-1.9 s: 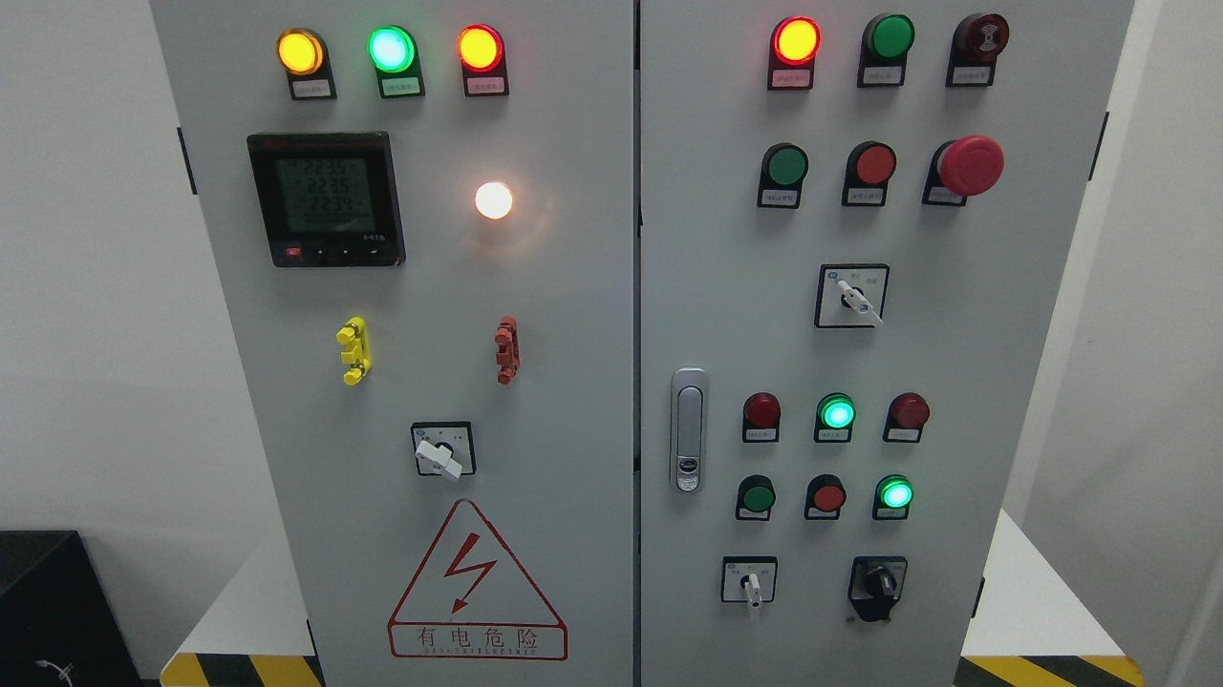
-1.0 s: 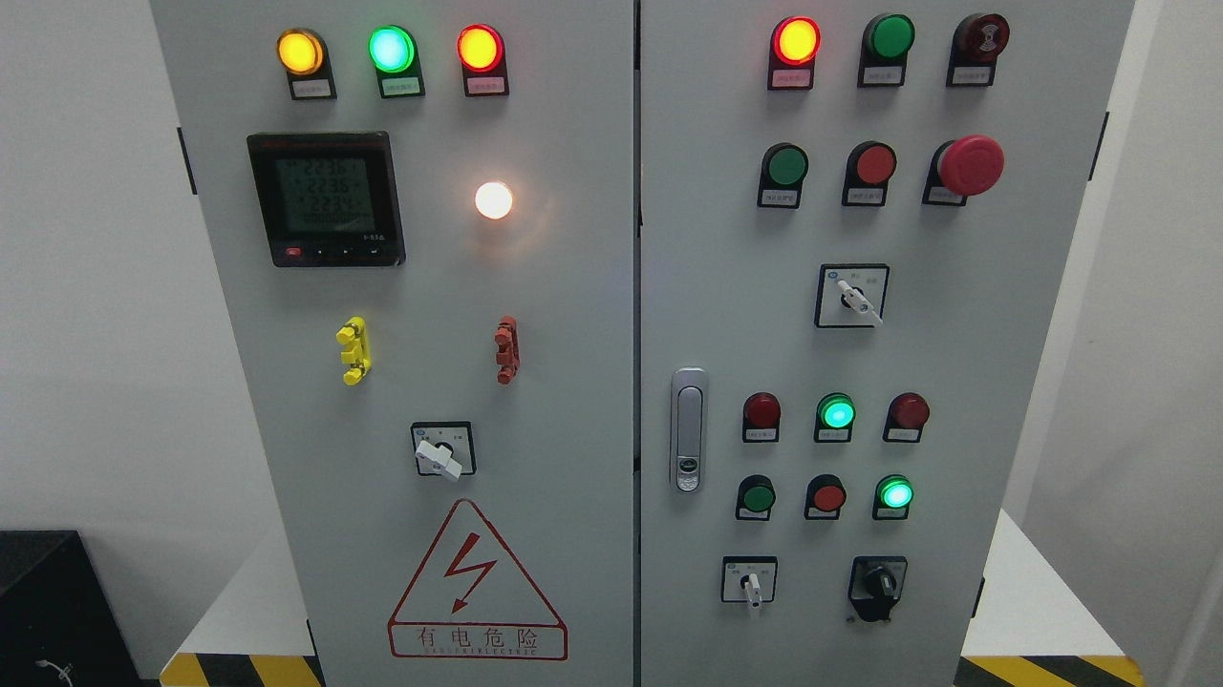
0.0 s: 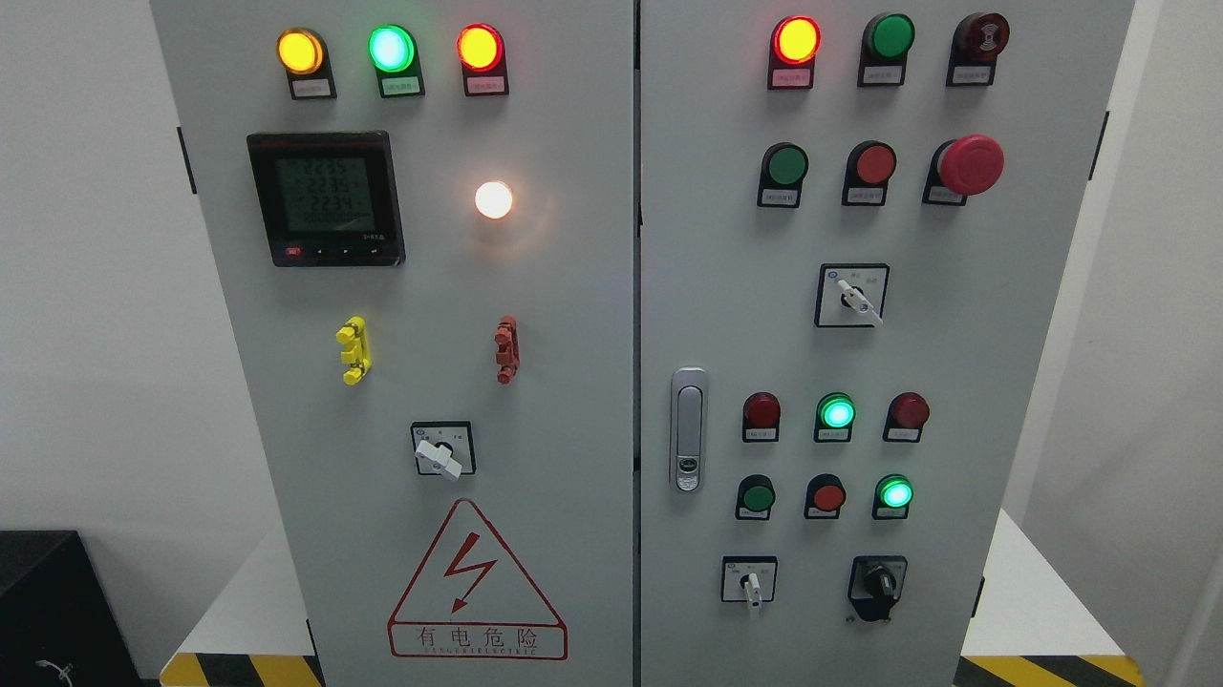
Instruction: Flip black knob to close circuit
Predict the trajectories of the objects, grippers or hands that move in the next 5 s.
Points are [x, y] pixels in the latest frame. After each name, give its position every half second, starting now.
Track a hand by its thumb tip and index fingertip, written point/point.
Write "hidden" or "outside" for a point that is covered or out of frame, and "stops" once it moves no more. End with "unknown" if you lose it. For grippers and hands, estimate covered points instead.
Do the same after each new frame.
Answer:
five-fingered robot hand: outside outside outside outside outside outside [808, 668]/[883, 668] [827, 646]/[900, 652] [845, 626]/[918, 635] [854, 616]/[931, 623] [864, 607]/[943, 611]

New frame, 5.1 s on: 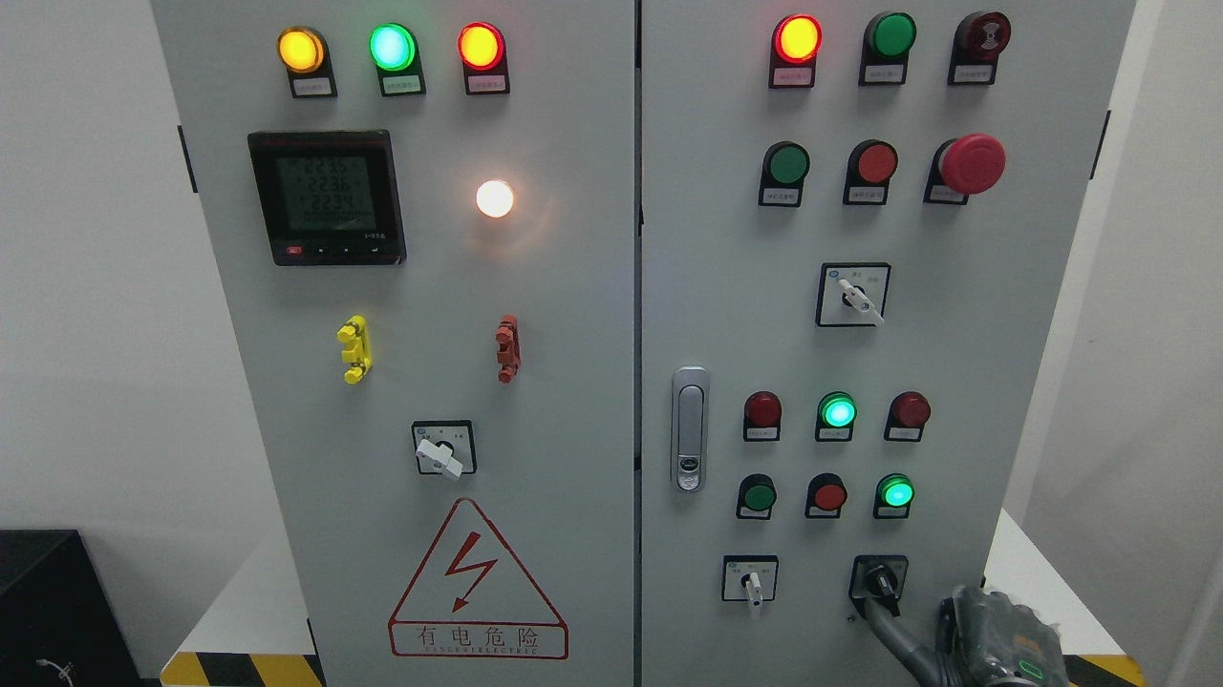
five-fingered robot hand: [866, 605]/[946, 609] [871, 605]/[950, 609] [887, 613]/[959, 611] [890, 613]/[963, 609] [892, 613]/[963, 609] [879, 606]/[954, 605] [868, 606]/[944, 606] [859, 610]/[933, 611] [853, 617]/[921, 632] [858, 629]/[906, 664] [877, 641]/[891, 677]

